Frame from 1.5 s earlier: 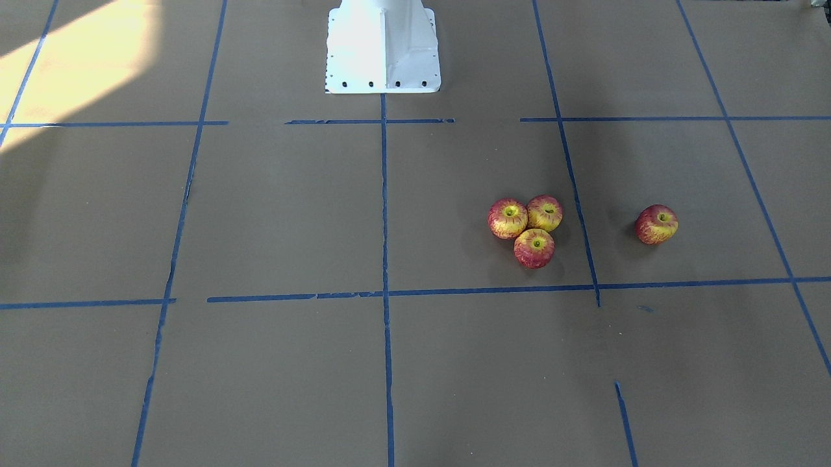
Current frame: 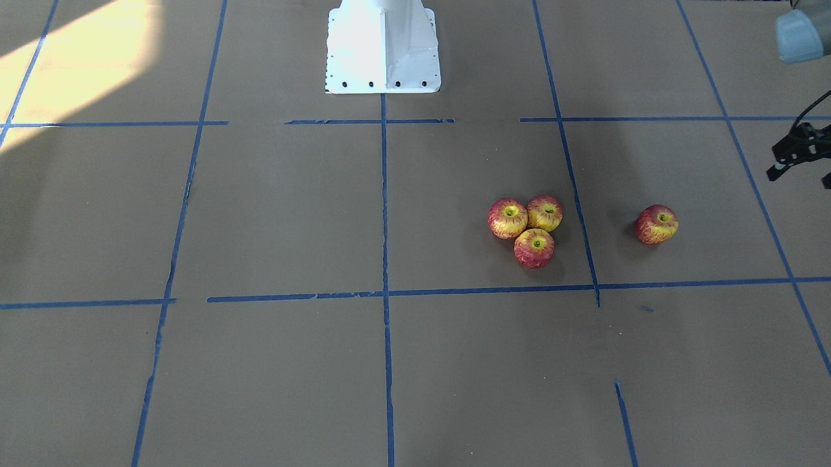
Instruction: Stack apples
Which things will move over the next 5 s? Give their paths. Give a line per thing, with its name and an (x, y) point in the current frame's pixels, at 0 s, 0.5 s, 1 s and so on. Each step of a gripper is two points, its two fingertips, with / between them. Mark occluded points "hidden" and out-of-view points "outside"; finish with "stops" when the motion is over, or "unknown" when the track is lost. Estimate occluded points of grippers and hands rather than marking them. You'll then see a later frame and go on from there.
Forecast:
red-yellow apple: (656, 224) (656, 224) (656, 224) (656, 224) (656, 224) (656, 223) (647, 219) (629, 213) (611, 208) (592, 205) (572, 206)
robot's left gripper: (825, 185)/(774, 177) (724, 206)/(679, 201) (688, 219)/(646, 216) (679, 226)/(637, 224) (674, 227)/(634, 225) (668, 227)/(634, 226) (660, 212)/(629, 209) (663, 191)/(629, 189) (636, 196)/(600, 195) (591, 206)/(555, 208) (563, 202)/(529, 205)

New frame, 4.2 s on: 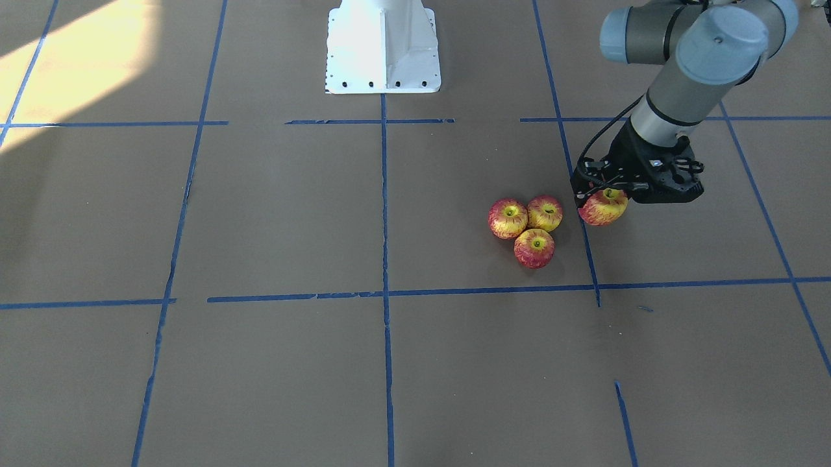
red-yellow apple: (602, 205) (582, 205) (562, 206) (542, 206) stops
robot's left gripper: (615, 203)/(578, 203) (575, 204)/(540, 207) (557, 203)/(523, 206) (555, 205)/(521, 208) (554, 206)/(520, 209) (555, 205)/(520, 209) (562, 203)/(518, 207) (584, 206)/(538, 210) (695, 225)/(640, 224) outside/(800, 188) outside

